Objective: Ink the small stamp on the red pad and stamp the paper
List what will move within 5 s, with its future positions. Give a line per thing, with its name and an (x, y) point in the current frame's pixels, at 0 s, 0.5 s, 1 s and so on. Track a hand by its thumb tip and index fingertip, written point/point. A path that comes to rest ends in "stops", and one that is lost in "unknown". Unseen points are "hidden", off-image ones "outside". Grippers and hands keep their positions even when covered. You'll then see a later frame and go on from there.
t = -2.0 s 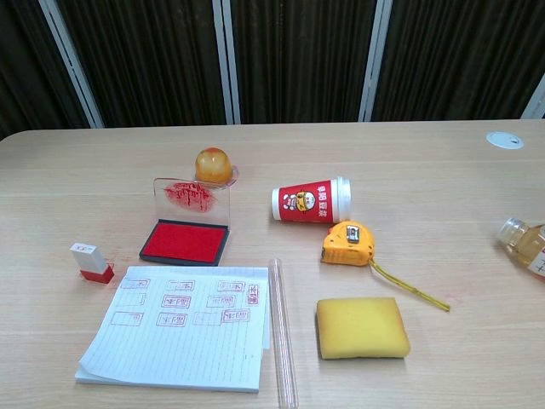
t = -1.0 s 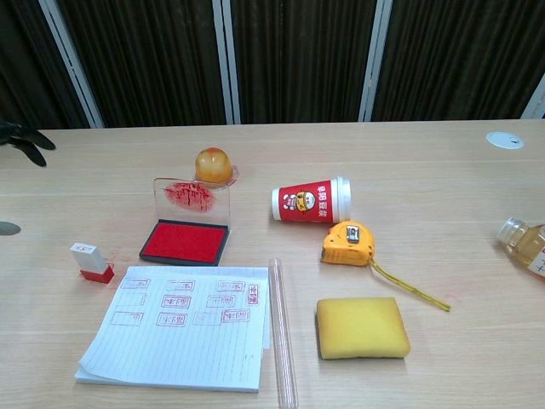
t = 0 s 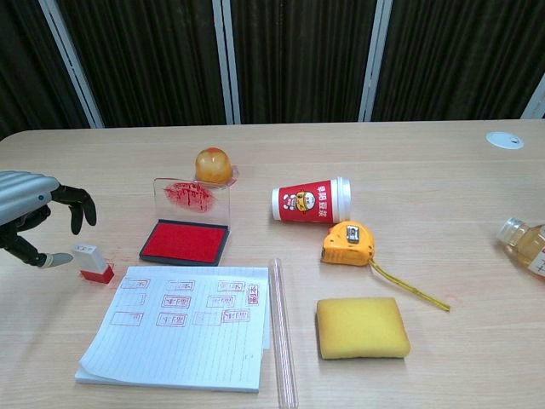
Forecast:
small white stamp with red base: (92, 263) (92, 263) (92, 263) (93, 263) (98, 252) (131, 207) (169, 214) (174, 229) (177, 232) (175, 234) (171, 212)
five-fingered robot hand: (72, 257)/(76, 233) (81, 260)/(82, 239) (86, 261)/(86, 243) (90, 259)/(87, 247) (96, 249)/(91, 237) (129, 203)/(123, 190) (170, 210)/(163, 199) (177, 226)/(169, 214) (183, 231)/(175, 217) (181, 235)/(174, 220) (176, 210)/(168, 196)

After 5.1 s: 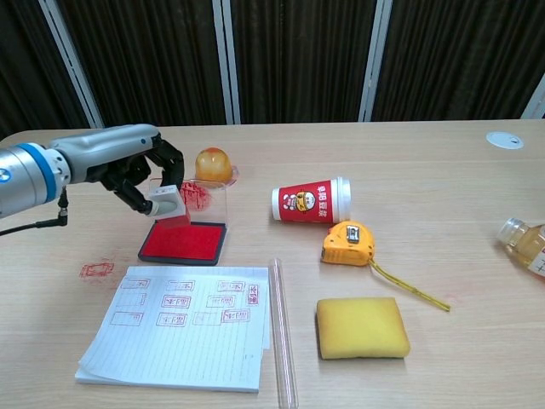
small white stamp with red base: (170, 207) (128, 269) (108, 305) (108, 320) (110, 323) (112, 326) (113, 327) (113, 327) (113, 327) (99, 286) (76, 216)
five-fingered robot hand: (175, 205)/(167, 191) (132, 268)/(126, 252) (112, 306)/(107, 289) (111, 322)/(106, 304) (113, 325)/(109, 307) (116, 329)/(111, 311) (117, 330)/(112, 313) (118, 331)/(112, 312) (117, 331)/(112, 312) (103, 289)/(98, 270) (79, 217)/(75, 199)

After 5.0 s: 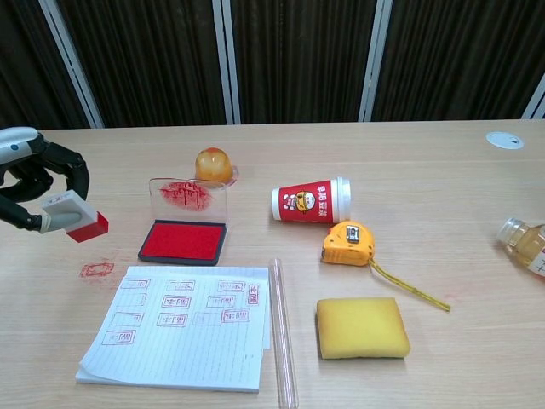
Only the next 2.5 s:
small white stamp with red base: (76, 216) (73, 244) (76, 253) (83, 253) (90, 255) (92, 259)
five-fingered robot hand: (79, 217)/(75, 199) (77, 243)/(72, 228) (78, 252)/(74, 238) (81, 248)/(85, 240) (78, 250)/(88, 238) (72, 252)/(86, 233)

